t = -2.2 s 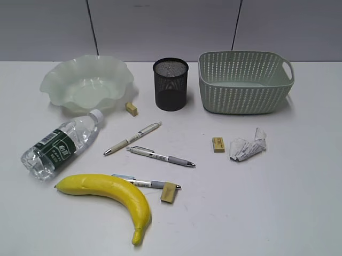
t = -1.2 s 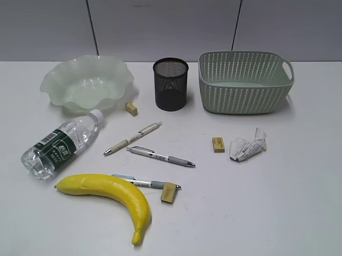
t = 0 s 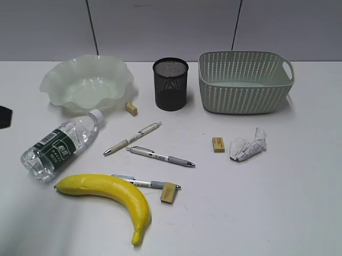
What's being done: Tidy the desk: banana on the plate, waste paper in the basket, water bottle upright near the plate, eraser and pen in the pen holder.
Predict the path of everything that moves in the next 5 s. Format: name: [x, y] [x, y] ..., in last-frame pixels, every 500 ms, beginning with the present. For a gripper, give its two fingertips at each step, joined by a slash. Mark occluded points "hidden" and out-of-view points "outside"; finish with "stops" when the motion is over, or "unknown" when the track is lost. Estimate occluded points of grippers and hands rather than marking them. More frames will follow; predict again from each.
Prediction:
yellow banana: [112, 195] [112, 195] [112, 195] [112, 195] [116, 189] [116, 165] [99, 73] [86, 44] [83, 54] [81, 66] [79, 80]
robot's left gripper: outside/[2, 116] [69, 125]/[79, 146] [81, 164]/[78, 191] [90, 167]/[87, 192] [92, 179]/[90, 200] [88, 165]/[87, 180] [79, 63]/[87, 77] [57, 47]/[68, 57] [71, 66]/[81, 74] [62, 69]/[72, 77] [54, 43]/[69, 54]

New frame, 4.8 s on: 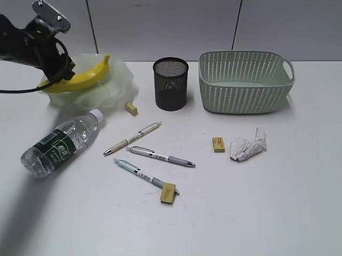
robot's left gripper: [58, 56]/[72, 68] [41, 15]/[60, 24] outside outside stops
robot's right gripper: outside outside outside outside outside outside outside [295, 126]/[326, 126] [250, 122]/[285, 127] [236, 143]/[266, 150] [247, 150]/[248, 150]

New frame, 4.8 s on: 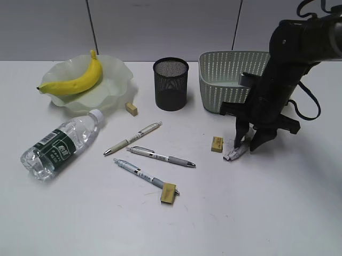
crumpled white paper: [238, 148] [261, 146] [260, 48] [253, 62] [246, 75] [240, 86] stops
robot's left gripper: outside outside outside outside outside outside outside outside outside outside [43, 112]/[68, 120]
robot's right gripper: [236, 145]/[250, 149] [267, 142]/[268, 142] [269, 41]/[270, 41] [239, 57]/[245, 57] [249, 56]/[276, 54] [316, 92]/outside outside outside outside stops

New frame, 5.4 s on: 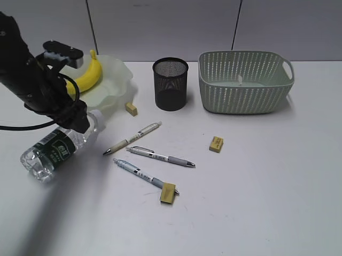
water bottle with green label: [61, 145] [61, 145] [61, 145] [57, 140] [40, 94] [15, 97] [29, 82] [55, 94] [68, 116] [72, 115] [72, 115]
robot's left gripper: [62, 118]/[84, 128] [61, 123]/[82, 136] [67, 132]/[84, 143] [63, 129]/[82, 137] [43, 81]/[67, 89] [11, 89]/[40, 89] [16, 72]/[44, 71] [47, 82]/[72, 86] [63, 103]/[85, 108] [66, 102]/[88, 107] [67, 102]/[89, 107]

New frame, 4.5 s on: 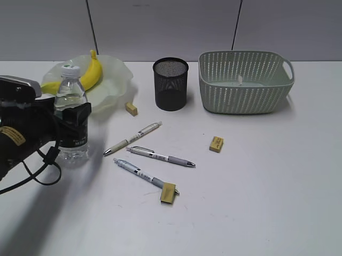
water bottle with green label: [72, 115] [72, 115] [72, 115] [72, 115] [72, 115] [72, 115] [74, 114] [70, 108] [71, 119] [72, 122] [72, 122]
robot's left gripper: [66, 102]/[88, 107] [67, 102]/[89, 107] [67, 102]/[89, 107] [67, 102]/[89, 107] [67, 102]/[89, 107] [66, 102]/[89, 107] [66, 102]/[90, 108] [61, 99]/[85, 104] [64, 109]/[88, 116] [61, 104]/[89, 112] [53, 80]/[83, 88]

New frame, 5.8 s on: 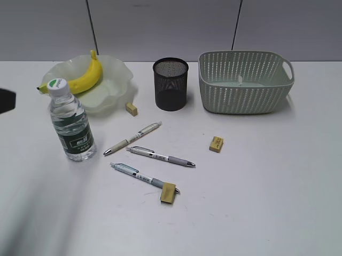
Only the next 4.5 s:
robot's left gripper: outside/[7, 99] outside outside stops
robot's right gripper: outside outside outside outside outside [314, 115]/[326, 104] [213, 118]/[219, 107] [158, 142]/[165, 128] [154, 159]/[161, 145] [157, 156]/[160, 151]

